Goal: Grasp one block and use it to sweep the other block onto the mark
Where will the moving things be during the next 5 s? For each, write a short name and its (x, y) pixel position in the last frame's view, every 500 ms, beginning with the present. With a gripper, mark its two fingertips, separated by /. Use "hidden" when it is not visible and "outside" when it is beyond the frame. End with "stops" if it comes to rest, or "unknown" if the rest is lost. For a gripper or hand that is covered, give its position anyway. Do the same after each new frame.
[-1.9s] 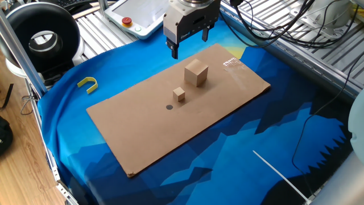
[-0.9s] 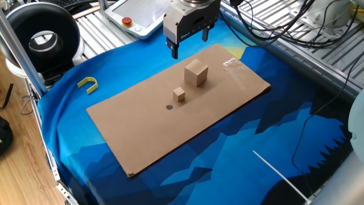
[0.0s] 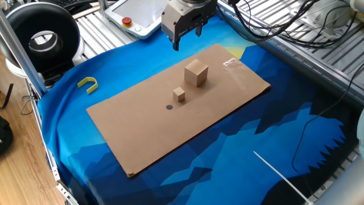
gripper: (186, 41)/(188, 40) (188, 41)/(190, 40) (191, 43)/(193, 42) (191, 47)/(193, 46) (190, 51)/(192, 49) (191, 51)/(192, 50) (194, 54)/(196, 53) (196, 52)/(198, 51) (198, 51)/(200, 50) (196, 48)/(197, 47) (181, 37)/(183, 36)

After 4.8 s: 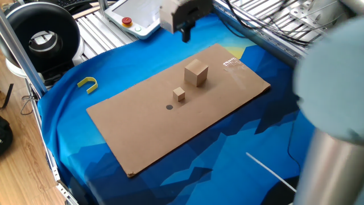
gripper: (185, 40)/(187, 39) (181, 35)/(183, 34) (184, 39)/(198, 27) (186, 39)/(201, 26) (182, 40)/(199, 28) (178, 43)/(195, 31) (181, 39)/(193, 32) (188, 38)/(198, 32) (190, 34)/(194, 32) stops

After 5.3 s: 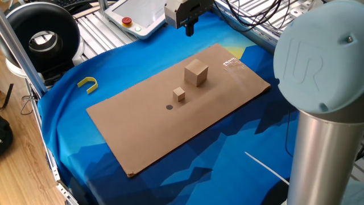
gripper: (189, 34)/(191, 33) (187, 36)/(189, 35) (181, 46)/(182, 45) (179, 50)/(181, 50) (177, 51)/(184, 47) (178, 56)/(193, 44) (178, 64)/(198, 48) (182, 67)/(199, 54) (184, 65)/(197, 57) (185, 66)/(198, 56) (185, 68)/(198, 59)

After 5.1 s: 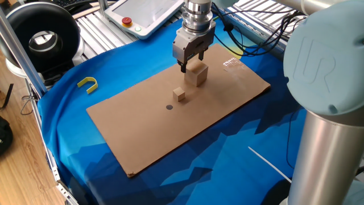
gripper: (188, 67)/(197, 61) (189, 68)/(198, 62) (191, 67)/(196, 64) (191, 66)/(195, 64) (191, 66)/(195, 64) (193, 67)/(197, 64) (188, 69)/(197, 63) (188, 69)/(196, 63) (195, 72)/(203, 66) (191, 71)/(200, 65) (195, 70)/(199, 67)

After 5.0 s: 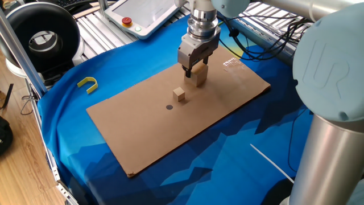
gripper: (195, 70)/(199, 67) (196, 70)/(197, 69) (195, 70)/(197, 69) (189, 75)/(201, 66) (198, 70)/(199, 69) (188, 76)/(204, 64) (190, 74)/(202, 65) (192, 73)/(205, 63) (199, 67)/(200, 66) (197, 68)/(198, 67) (195, 69)/(196, 68)

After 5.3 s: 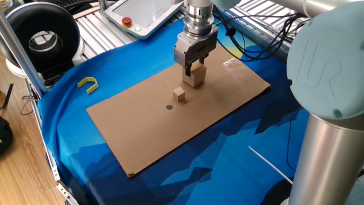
large wooden block: (194, 74) (191, 76) (190, 79) (188, 82) (187, 84) (186, 85) (187, 84) (187, 85) (185, 86) stops
gripper: (194, 70)/(196, 69) (191, 73)/(193, 72) (189, 75)/(191, 74) (189, 79)/(190, 78) (187, 81)/(189, 80) (186, 82)/(188, 81) (188, 80)/(190, 80) (187, 81)/(188, 80) (185, 82)/(186, 82) stops

